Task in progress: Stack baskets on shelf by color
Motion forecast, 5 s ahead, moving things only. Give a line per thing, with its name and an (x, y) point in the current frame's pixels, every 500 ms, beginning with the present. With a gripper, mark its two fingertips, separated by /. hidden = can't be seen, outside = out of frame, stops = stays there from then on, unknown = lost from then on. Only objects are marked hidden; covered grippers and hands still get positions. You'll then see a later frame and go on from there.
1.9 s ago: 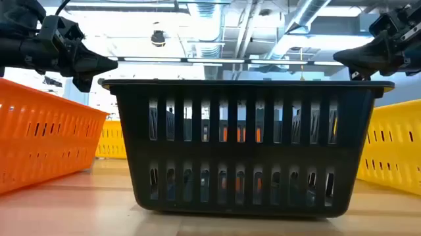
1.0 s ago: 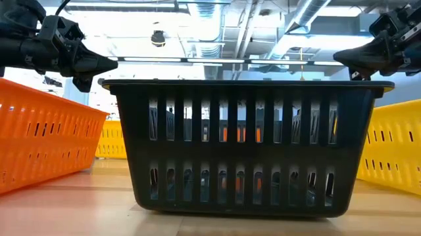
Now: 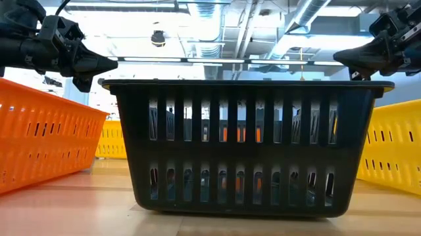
robot's left gripper: (117, 68)/(117, 68) (117, 68)/(117, 68) (119, 64)/(119, 64) outside outside (94, 51)/(96, 46) (85, 97)/(81, 97) (93, 118)/(85, 118) (75, 127)/(66, 128) (81, 130)/(74, 131) (83, 129)/(77, 130)
robot's right gripper: (335, 60)/(333, 62) (335, 60)/(333, 62) (333, 26)/(332, 28) outside outside outside outside outside outside stops

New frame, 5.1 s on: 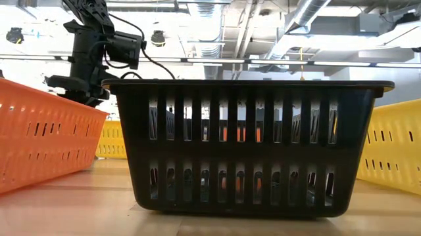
black slotted plastic basket: (60, 140) (61, 140) (65, 132) (80, 93) (113, 45) (152, 35) (187, 56) (213, 78) (202, 107) (197, 121) (196, 123)
yellow slotted plastic basket: (126, 140) (126, 140) (128, 140) (134, 139) stops
robot's left gripper: (81, 130)/(75, 131) (77, 134)/(72, 134) (75, 134)/(75, 134) (92, 92)/(92, 92) (124, 24)/(124, 24) (147, 20)/(147, 20) (197, 36)/(197, 36) (207, 78)/(207, 78) (197, 99)/(197, 99) (192, 102)/(192, 102) (188, 118)/(188, 118)

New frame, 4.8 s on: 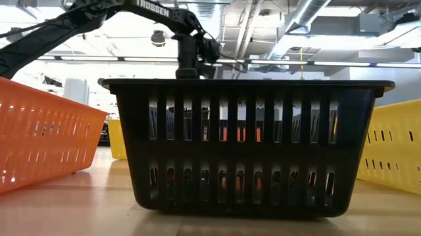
robot's left gripper: (189, 108)/(189, 108) (189, 122)/(189, 122) (189, 122)/(189, 122) (191, 123)/(191, 123) (193, 123)/(192, 123) (196, 104)/(197, 104) (182, 71)/(185, 69) (174, 17)/(178, 11) (155, 21)/(156, 13) (120, 67)/(121, 62) (114, 83)/(123, 82)

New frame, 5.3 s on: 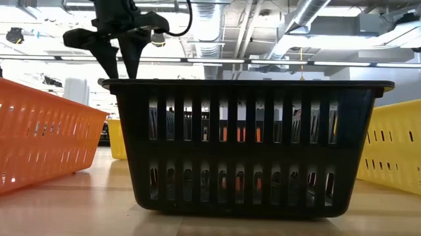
yellow slotted plastic basket: (137, 139) (137, 139) (137, 139) (137, 139) (128, 139) (162, 96) (172, 30) (179, 27) (180, 26) stops
robot's left gripper: (117, 84)/(131, 82) (102, 116)/(119, 114) (113, 121)/(130, 119) (109, 136)/(126, 133) (121, 135)/(122, 135) (149, 89)/(149, 89) (159, 35)/(159, 35) (166, 32)/(166, 32) (167, 30)/(167, 30) (168, 29)/(168, 29) (173, 27)/(173, 27)
robot's right gripper: outside outside outside outside outside outside outside outside outside (297, 12)/(298, 12) outside

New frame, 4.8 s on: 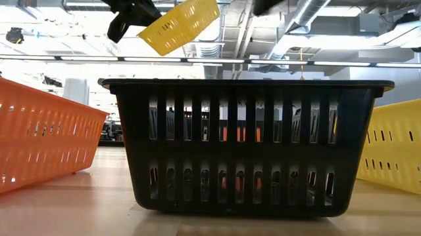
yellow slotted plastic basket: (180, 25) (187, 25) (194, 26) (199, 26) (199, 27) (201, 26) (203, 24) (212, 29) (220, 35) (229, 40) (231, 50)
robot's left gripper: (169, 29)/(169, 29) (183, 21)/(183, 21) (183, 29)/(183, 29) (186, 26)/(186, 26) (187, 27)/(187, 27) (188, 25)/(188, 25) (192, 20)/(192, 20) (192, 21)/(192, 21) (194, 19)/(199, 8) outside (140, 14)/(146, 1)
robot's right gripper: (253, 12)/(256, 13) outside outside (204, 8)/(217, 11) (227, 2)/(239, 6) (213, 4)/(226, 7) (220, 23)/(231, 23) (225, 31)/(226, 31) (225, 31)/(226, 31) (239, 35)/(239, 35) (247, 40)/(247, 40)

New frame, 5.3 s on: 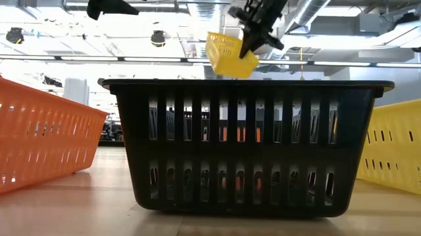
yellow slotted plastic basket: (232, 56) (241, 88) (238, 109) (240, 115) (241, 120) (241, 121) stops
robot's right gripper: (241, 59)/(241, 60) (251, 87)/(251, 87) (246, 105)/(246, 105) (248, 105)/(248, 105) (246, 116)/(246, 116) (247, 120)/(248, 120) (248, 121)/(251, 122) (244, 119)/(248, 121) (243, 109)/(246, 110) (263, 67)/(266, 68) (299, 2)/(303, 5)

